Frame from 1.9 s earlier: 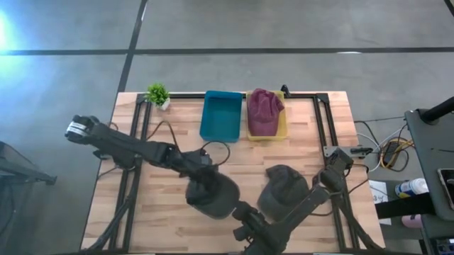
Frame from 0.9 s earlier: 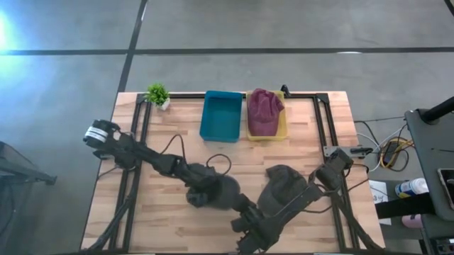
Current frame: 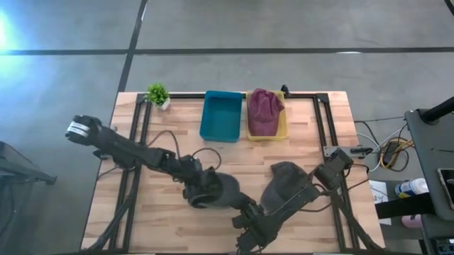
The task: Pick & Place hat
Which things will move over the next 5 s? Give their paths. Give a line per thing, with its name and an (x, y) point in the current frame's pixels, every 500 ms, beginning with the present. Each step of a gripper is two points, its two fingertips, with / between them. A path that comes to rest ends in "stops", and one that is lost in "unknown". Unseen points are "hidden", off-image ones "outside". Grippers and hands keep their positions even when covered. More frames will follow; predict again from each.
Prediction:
dark gray cap: (214, 190) (216, 193) (217, 191) (218, 189) (213, 169) (216, 124) (223, 115) (216, 108) (206, 108) stops
teal plastic bin: (221, 117) (221, 117) (221, 117) (221, 117) (221, 117) (221, 117) (221, 117) (209, 118) (203, 118) stops
robot's left gripper: (200, 181)/(201, 186) (215, 192)/(216, 197) (213, 180)/(214, 185) (200, 165)/(201, 170) (190, 157)/(192, 162) (184, 140)/(187, 146) (174, 121)/(179, 127) (171, 127)/(176, 132) (169, 135)/(173, 139) (166, 137)/(171, 140) (170, 139)/(174, 142)
robot's right gripper: (235, 190)/(235, 190) (234, 191)/(233, 191) (236, 191)/(235, 190) (236, 190)/(235, 189) (233, 179)/(233, 179) (221, 151)/(222, 151) (218, 128)/(218, 128) (214, 122)/(214, 122) (197, 125)/(197, 125) (201, 133)/(201, 133) (218, 134)/(219, 134)

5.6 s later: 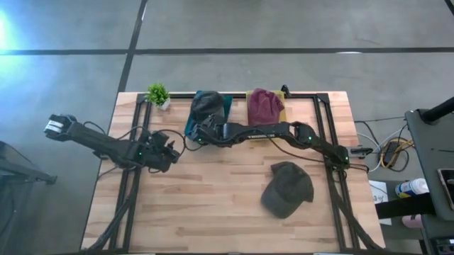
dark gray cap: (207, 112) (208, 114) (207, 115) (207, 117) (209, 117) (214, 117) (219, 119) (220, 120) (223, 122) (226, 125) (227, 127)
teal plastic bin: (209, 117) (205, 118) (204, 119) (204, 119) (206, 120) (213, 120) (220, 122) (220, 122) (225, 124) (226, 127) (227, 129)
robot's left gripper: (169, 138)/(174, 141) (170, 138)/(175, 141) (169, 137)/(174, 140) (164, 127)/(169, 129) (169, 126)/(174, 128) (190, 136)/(194, 139) (190, 136)/(194, 139) (197, 141)/(200, 144) (205, 143)/(208, 146) stops
robot's right gripper: (203, 128)/(204, 129) (195, 135)/(200, 136) (199, 154)/(207, 150) (230, 131)/(234, 123) (226, 129)/(228, 120) (216, 134)/(218, 125) (239, 122)/(239, 113) (234, 129)/(233, 120) (223, 136)/(223, 127) (243, 125)/(244, 116) (240, 133)/(239, 124)

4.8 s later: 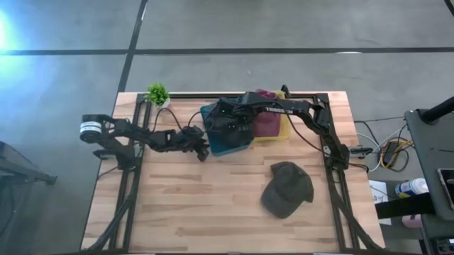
dark gray cap: (227, 126) (229, 130) (233, 134) (236, 137) stops
teal plastic bin: (227, 128) (228, 131) (232, 135) (234, 138) stops
robot's left gripper: (206, 142)/(209, 146) (207, 145)/(210, 148) (210, 143)/(213, 146) (211, 142)/(214, 145) (207, 141)/(210, 144) (211, 144)/(214, 148) (211, 144)/(214, 148) (210, 139)/(211, 144) (216, 173)/(214, 180) (244, 202)/(244, 209) (267, 210)/(268, 217)
robot's right gripper: (244, 130)/(243, 122) (235, 141)/(235, 133) (225, 154)/(225, 146) (231, 151)/(231, 143) (248, 143)/(247, 134) (247, 155)/(247, 147) (254, 152)/(253, 144) (262, 163)/(264, 153) (281, 193)/(289, 186) (302, 186)/(310, 182) (303, 179)/(312, 176)

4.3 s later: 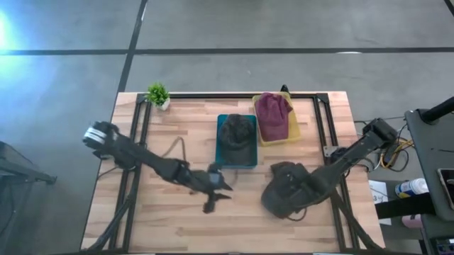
charcoal baseball cap: (287, 189) (287, 189) (287, 189) (286, 187) (280, 188) (271, 191) (267, 193) (267, 192) (266, 189) (266, 184) (265, 183)
robot's left gripper: (230, 190)/(229, 197) (260, 211)/(260, 218) (274, 209)/(275, 216) (273, 203)/(275, 209) (258, 202)/(260, 209) (246, 209)/(246, 216) (243, 209)/(243, 216) (243, 209)/(244, 215) (244, 208)/(245, 214) (247, 201)/(249, 207) (229, 186)/(232, 191)
robot's right gripper: (297, 190)/(305, 184) (303, 182)/(312, 179) (304, 178)/(313, 175) (303, 176)/(312, 173) (299, 172)/(307, 169) (285, 178)/(290, 176) (283, 177)/(288, 175) (277, 180)/(281, 177) (270, 184)/(274, 181) (267, 187)/(267, 187) (271, 170)/(271, 170)

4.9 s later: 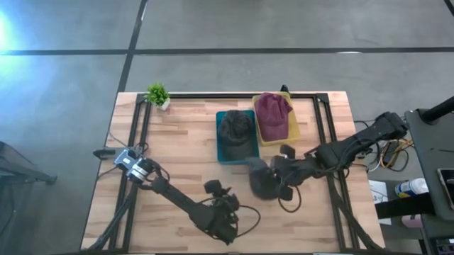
charcoal baseball cap: (265, 180) (265, 195) (265, 210) (265, 217) (266, 212) (267, 208) (260, 213) (248, 216) (249, 207) stops
robot's left gripper: (232, 187)/(235, 193) (223, 178)/(227, 184) (234, 196)/(237, 203) (244, 215)/(244, 222) (256, 226)/(256, 233) (263, 218)/(263, 225) (249, 224)/(248, 231) (239, 224)/(237, 230) (240, 216)/(239, 222) (244, 213)/(243, 218) (249, 210)/(248, 216)
robot's right gripper: (269, 176)/(269, 176) (270, 197)/(270, 197) (272, 237)/(272, 236) (274, 242)/(272, 233) (268, 243)/(267, 231) (272, 249)/(270, 236) (283, 252)/(288, 240) (283, 227)/(292, 221) (269, 203)/(277, 201) (264, 204)/(270, 204) (262, 202)/(267, 201)

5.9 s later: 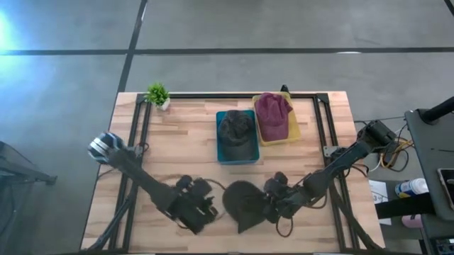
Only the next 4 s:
charcoal baseball cap: (246, 205) (242, 180) (237, 155) (232, 137) (226, 131) (227, 129) (230, 132) (232, 135) (233, 138)
robot's left gripper: (210, 190)/(215, 195) (200, 173)/(203, 176) (191, 149)/(195, 151) (200, 133)/(203, 134) (204, 134)/(207, 136) (202, 132)/(205, 135) (206, 135)/(209, 138) (218, 141)/(221, 144) (219, 146)/(222, 149)
robot's right gripper: (259, 197)/(259, 197) (254, 161)/(254, 160) (237, 140)/(237, 140) (232, 133)/(232, 133) (220, 129)/(220, 129) (226, 129)/(226, 128) (237, 134)/(237, 134) (239, 138)/(238, 136) (247, 146)/(245, 141)

